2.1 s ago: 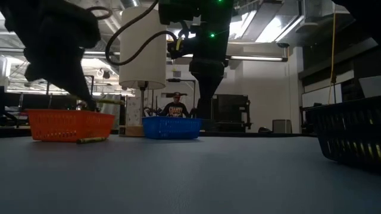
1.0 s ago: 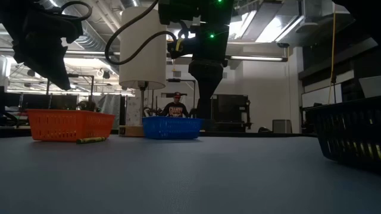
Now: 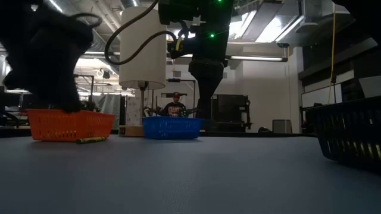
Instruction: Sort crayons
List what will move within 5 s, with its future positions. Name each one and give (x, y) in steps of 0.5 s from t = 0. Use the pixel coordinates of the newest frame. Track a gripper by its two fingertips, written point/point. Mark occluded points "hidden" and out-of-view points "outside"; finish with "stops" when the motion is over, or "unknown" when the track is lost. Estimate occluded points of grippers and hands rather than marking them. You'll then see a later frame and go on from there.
yellow-green crayon: (92, 140) (92, 140) (92, 140) (92, 140) (93, 140) (102, 140) (102, 139) (121, 121) (168, 77) hidden hidden
robot's left gripper: (73, 112)/(79, 108) (73, 139)/(80, 138) (85, 137)/(92, 136) (83, 144)/(90, 145) (82, 147)/(89, 148) (84, 148)/(86, 148) (85, 146)/(85, 146) (94, 141)/(94, 141) (145, 88)/(145, 88) (224, 9)/(225, 8) (308, 14)/(310, 11)
robot's right gripper: (203, 105)/(205, 100) (203, 105)/(205, 100) (203, 105)/(205, 100) (203, 105)/(205, 100) (203, 105)/(205, 100) (207, 106)/(209, 100) (221, 85)/(221, 81) (230, 66)/(229, 64) (249, 61)/(246, 59) (258, 29)/(257, 30) (259, 24)/(258, 26)

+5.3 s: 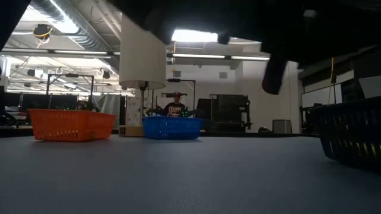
robot's left gripper: outside outside (356, 31)/(365, 18) outside outside outside outside (95, 18)/(95, 18) (96, 36)/(96, 36) (97, 46)/(97, 46) (100, 59)/(100, 59)
robot's right gripper: (255, 23)/(255, 25) (255, 23)/(255, 25) (263, 15)/(263, 18) outside outside/(295, 4) (306, 11)/(305, 13) (307, 16)/(307, 17) (304, 42)/(304, 42) (308, 51)/(308, 51) (309, 49)/(309, 49) (309, 53)/(309, 53)

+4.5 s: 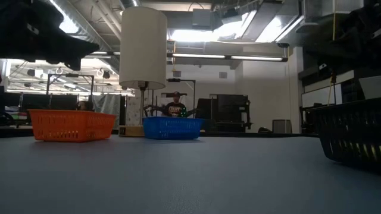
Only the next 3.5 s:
robot's left gripper: (97, 46)/(97, 46) (100, 59)/(100, 59) stops

